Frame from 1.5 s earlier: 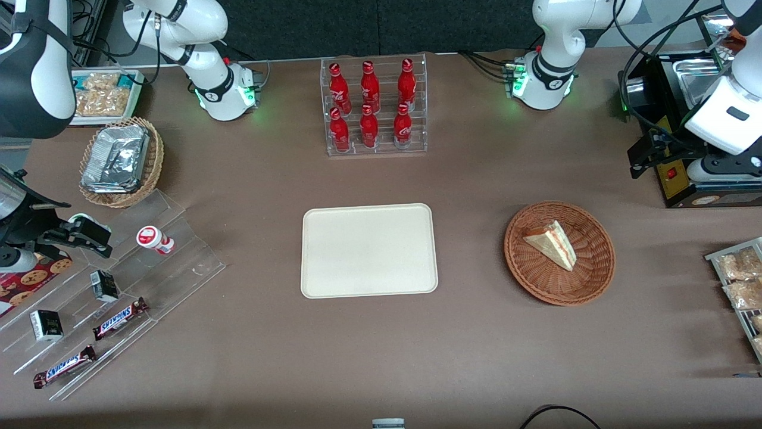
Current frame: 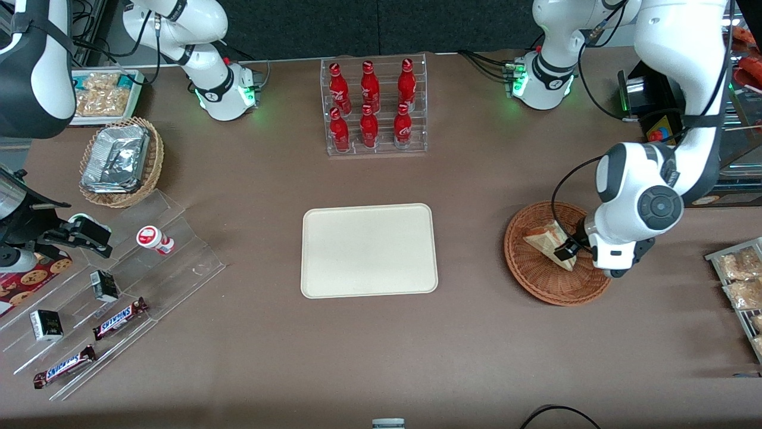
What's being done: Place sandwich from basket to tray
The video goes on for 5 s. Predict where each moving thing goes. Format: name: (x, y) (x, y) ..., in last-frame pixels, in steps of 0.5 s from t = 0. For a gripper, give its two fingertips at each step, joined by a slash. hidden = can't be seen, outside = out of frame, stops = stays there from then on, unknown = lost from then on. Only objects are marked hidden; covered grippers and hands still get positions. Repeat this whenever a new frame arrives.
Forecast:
triangular sandwich: (552, 244) (552, 244) (554, 243) (534, 239) (446, 235) (386, 241) (373, 248) stops
gripper: (559, 251)/(583, 228) (549, 255)/(569, 232) (551, 251)/(559, 242) (541, 240)/(547, 237) (441, 225)/(449, 223) (381, 232)/(387, 232) (371, 245)/(378, 245) (363, 251)/(381, 252) (374, 263)/(409, 261) (474, 263)/(512, 260) (553, 222)/(593, 223)

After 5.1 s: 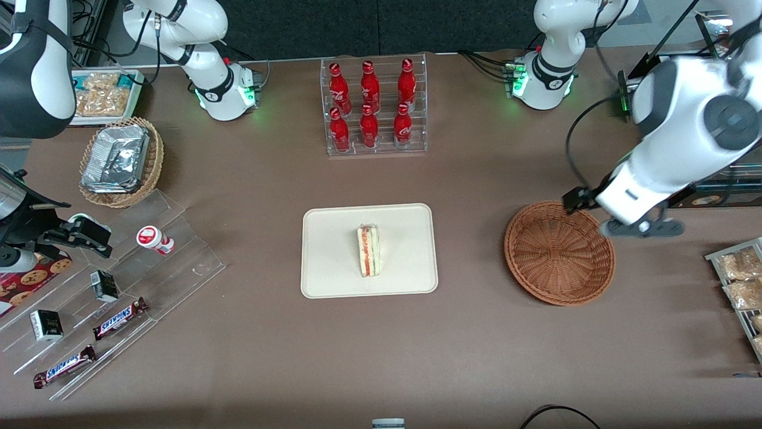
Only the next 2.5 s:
gripper: (569, 211)/(610, 211) (598, 182)/(646, 181) (614, 166)/(666, 166) stops

